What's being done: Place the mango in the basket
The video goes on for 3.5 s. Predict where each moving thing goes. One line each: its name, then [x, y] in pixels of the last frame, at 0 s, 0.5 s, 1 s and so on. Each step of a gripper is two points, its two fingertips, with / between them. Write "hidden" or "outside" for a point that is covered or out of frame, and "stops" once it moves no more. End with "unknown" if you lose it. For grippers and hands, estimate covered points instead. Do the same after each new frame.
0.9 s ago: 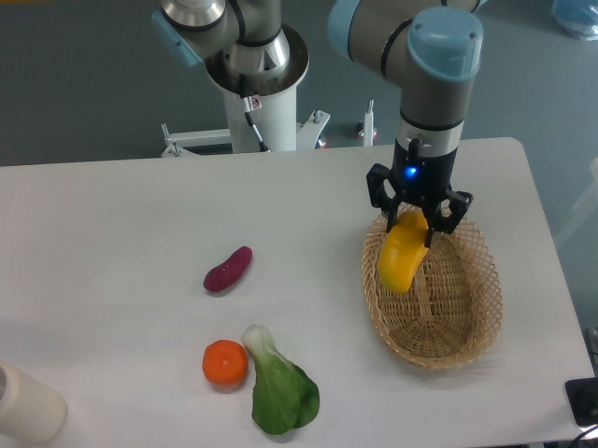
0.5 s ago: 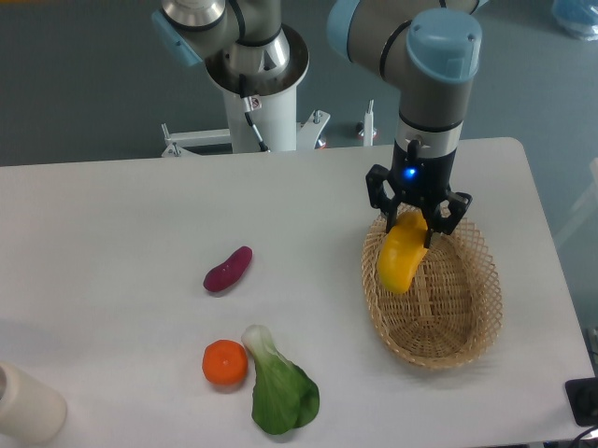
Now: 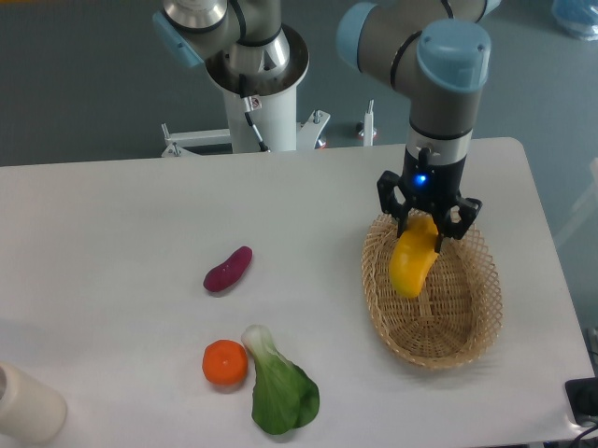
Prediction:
yellow mango: [413, 257] [427, 287] [428, 306] stops
gripper: [433, 246]/[404, 235] [450, 279]/[422, 269] [444, 297]/[419, 287] [443, 298]/[415, 286] [461, 301]/[412, 282] [478, 296]/[425, 277] [508, 248]/[453, 226] [530, 195]/[477, 172]

